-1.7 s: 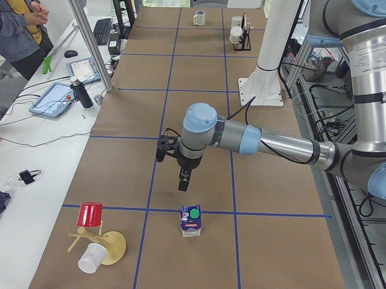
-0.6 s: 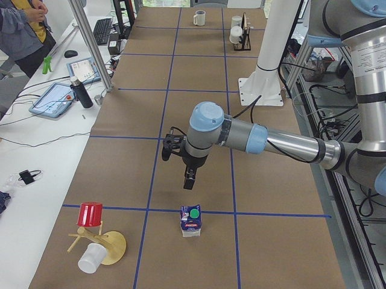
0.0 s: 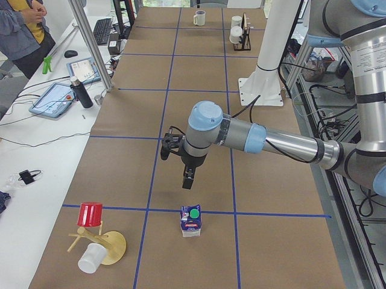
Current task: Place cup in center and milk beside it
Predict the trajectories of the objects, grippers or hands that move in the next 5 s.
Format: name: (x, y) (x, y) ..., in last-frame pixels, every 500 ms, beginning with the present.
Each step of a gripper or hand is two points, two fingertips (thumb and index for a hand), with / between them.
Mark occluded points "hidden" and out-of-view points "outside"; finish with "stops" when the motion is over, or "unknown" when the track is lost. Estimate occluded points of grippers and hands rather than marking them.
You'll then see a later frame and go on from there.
white mug: (200, 18) (200, 18) (200, 18) (196, 23) (191, 30) (185, 37) (177, 62) (172, 76) (171, 82) stops
right gripper (near arm): (187, 188)/(188, 185) (186, 188)/(188, 185) (186, 188)/(187, 184) (186, 188)/(187, 185) (186, 189)/(187, 185) (186, 189)/(188, 185) (186, 188)/(187, 185) (186, 188)/(187, 185) (187, 189)/(188, 185) (188, 200)/(189, 196) (190, 214)/(191, 209)
left gripper (far arm): (198, 8)/(198, 6) (199, 10)/(199, 8) (200, 13)/(200, 11) (197, 18)/(197, 15) (192, 24)/(192, 21) (187, 31)/(187, 28) (178, 56)/(178, 53) (174, 69)/(174, 66) (172, 74)/(172, 71) (173, 63)/(174, 60) (175, 49)/(176, 46)
human hand (nearer the camera) on the left: (39, 10)/(44, 14) (38, 20)/(43, 24) (37, 29)/(41, 34) (38, 39)/(43, 43) (42, 48)/(47, 52) (46, 57)/(51, 60) (63, 51)/(70, 54) (70, 49)/(77, 52) stops
human hand (farther from the camera) on the right: (37, 6)/(43, 12) (37, 11)/(42, 17) (36, 17)/(41, 22) outside outside outside outside outside outside outside (72, 20)/(77, 20)

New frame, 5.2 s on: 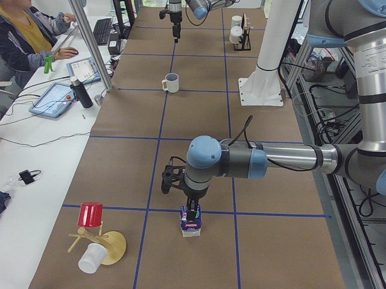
blue and white milk carton: (191, 221) (191, 221) (191, 221) (191, 221) (189, 216) (180, 191) (171, 167) (166, 144) (164, 121) (162, 98) (162, 91)
right gripper (near arm): (191, 220)/(191, 215) (190, 222)/(190, 216) (189, 225)/(189, 218) (188, 228)/(188, 220) (187, 227)/(188, 219) (178, 196)/(178, 188) (169, 164)/(169, 157) (163, 136)/(163, 131) (159, 112)/(160, 108) (155, 88)/(157, 85) (155, 78)/(157, 76)
left gripper (far arm): (176, 43)/(177, 40) (181, 38)/(182, 35) (186, 33)/(187, 30) (191, 28)/(191, 26) (191, 28)/(191, 25) (191, 27)/(191, 24) (191, 26)/(191, 24) (192, 25)/(192, 23) (193, 24)/(193, 21) stops
human hand (farther from the camera) on the right: (72, 20)/(77, 20) (80, 21)/(86, 20) (88, 21)/(95, 20) (96, 21)/(103, 21) (99, 23)/(107, 22) (99, 22)/(107, 22) (99, 22)/(107, 21) (94, 23)/(101, 23) (85, 26)/(91, 25) (77, 28)/(82, 28) (69, 32)/(74, 32)

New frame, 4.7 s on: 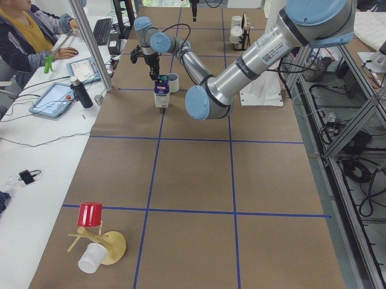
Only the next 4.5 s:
right gripper (near arm): (154, 80)/(156, 78) (155, 78)/(158, 75) (158, 75)/(160, 72) (165, 73)/(166, 70) (174, 87)/(175, 83) (184, 116)/(185, 112) (184, 138)/(185, 135) (181, 159)/(182, 155) (181, 164)/(182, 160) (182, 163)/(183, 159)
human hand (nearer the camera) on the left: (70, 48)/(78, 51) (70, 48)/(78, 51) (70, 48)/(78, 51) (70, 48)/(78, 51) (68, 49)/(76, 52) (64, 51)/(71, 53) (57, 53)/(63, 55) (49, 55)/(54, 58) (35, 60)/(39, 64) (18, 67)/(22, 72)
human hand (farther from the camera) on the right: (74, 29)/(79, 29) (67, 33)/(72, 33) (62, 37)/(67, 36) (63, 37)/(67, 36) (63, 37)/(67, 36) (62, 36)/(67, 35) (60, 36)/(65, 35) (57, 37)/(62, 37) (44, 43)/(48, 45) (26, 52)/(29, 56)

